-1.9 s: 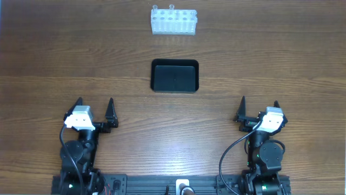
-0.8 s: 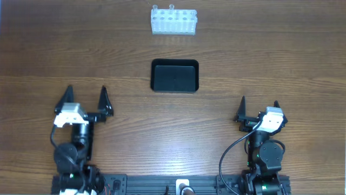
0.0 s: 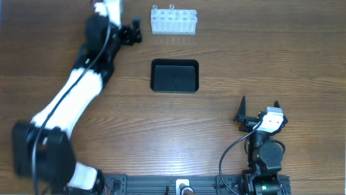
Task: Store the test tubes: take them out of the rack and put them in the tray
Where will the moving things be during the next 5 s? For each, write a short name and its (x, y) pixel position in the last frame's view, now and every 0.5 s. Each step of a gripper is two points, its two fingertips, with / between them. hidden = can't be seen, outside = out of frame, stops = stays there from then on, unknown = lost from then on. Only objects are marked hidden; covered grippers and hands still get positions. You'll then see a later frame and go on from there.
robot's left gripper: (111, 14)/(139, 16) outside/(159, 1) (140, 1)/(164, 3) (144, 4)/(164, 6) (148, 6)/(160, 7) (150, 5)/(160, 6) (152, 6)/(159, 6) (154, 6)/(158, 6) (155, 6)/(158, 6) (156, 5)/(158, 5) outside

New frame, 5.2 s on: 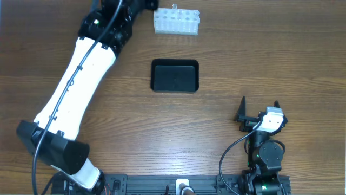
robot's left gripper: outside (158, 46)/(161, 46) (162, 60)/(165, 60) (160, 65)/(163, 65) (158, 65)/(164, 65) (158, 25)/(173, 25) (158, 1)/(173, 2) (161, 3)/(175, 6) (163, 1)/(177, 5) (165, 3)/(178, 7) (168, 3)/(177, 5)

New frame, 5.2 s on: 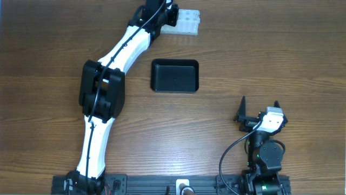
robot's left gripper: (170, 3)/(177, 5) (174, 4)/(177, 5) (174, 4)/(177, 5) (174, 4)/(177, 5) (174, 4)/(177, 5) outside outside/(168, 0) (164, 52)/(168, 51) (162, 58)/(165, 58) (163, 62)/(166, 62) (162, 62)/(168, 62)

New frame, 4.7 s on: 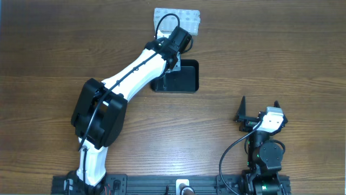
robot's left gripper: (163, 62)/(166, 62) (160, 62)/(168, 61) (143, 13)/(169, 12) outside (51, 50)/(85, 44) (62, 91)/(93, 89) (71, 91)/(100, 92) (80, 98)/(106, 97) stops

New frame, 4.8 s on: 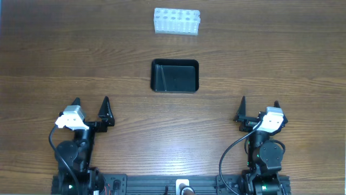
robot's right gripper: (245, 97)/(275, 101) (243, 93)/(273, 96) (221, 56)/(250, 54) (178, 33)/(202, 28) (163, 19)/(186, 15) (168, 17)/(187, 15) (176, 15)/(184, 14) (177, 15)/(182, 15) (179, 15)/(181, 14) (180, 9)/(182, 8) outside

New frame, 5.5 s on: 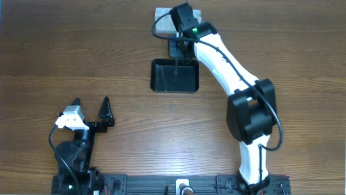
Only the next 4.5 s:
clear test tube: (176, 64) (174, 75) (172, 77) (168, 78) stops
robot's right gripper: (177, 52)/(178, 52) (173, 61)/(175, 61) (171, 69)/(177, 69) (167, 60)/(181, 58) (185, 10)/(205, 9) (186, 10)/(205, 10) (192, 12)/(203, 12) (195, 12)/(200, 12) (196, 11)/(198, 11) (197, 8)/(198, 8)

